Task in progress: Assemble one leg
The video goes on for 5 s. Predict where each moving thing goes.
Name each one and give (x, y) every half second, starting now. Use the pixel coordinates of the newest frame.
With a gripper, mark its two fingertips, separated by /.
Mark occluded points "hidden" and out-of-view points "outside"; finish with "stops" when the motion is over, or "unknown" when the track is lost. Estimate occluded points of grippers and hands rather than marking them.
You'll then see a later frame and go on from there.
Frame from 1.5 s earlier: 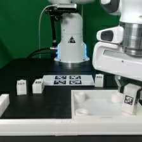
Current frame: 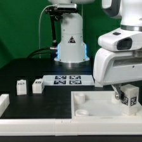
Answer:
gripper: (122, 99)/outside (122, 100)/outside (126, 98)/(139, 97) (125, 97)/(137, 100) (125, 97)/(136, 101) (112, 97)/(140, 100) (117, 97)/(140, 93) (121, 97)/(139, 93) (124, 96)/(136, 94) (125, 93)/(137, 96) (125, 93)/(136, 97)

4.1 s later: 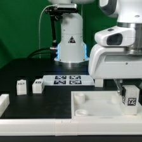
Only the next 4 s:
white tagged table leg: (130, 100) (129, 100) (129, 100) (129, 100) (129, 100) (129, 100) (128, 101) (130, 101) (122, 100)
white square tabletop: (106, 108) (106, 108) (106, 108) (106, 108) (106, 108) (105, 108) (105, 108) (106, 107) (100, 105)
gripper: (124, 95)/(136, 95) (125, 93)/(137, 96) (123, 92)/(139, 98) (118, 93)/outside (118, 97)/(138, 92) (122, 96)/(133, 93) (123, 96)/(132, 94) (124, 94)/(137, 96) (117, 93)/(130, 96)

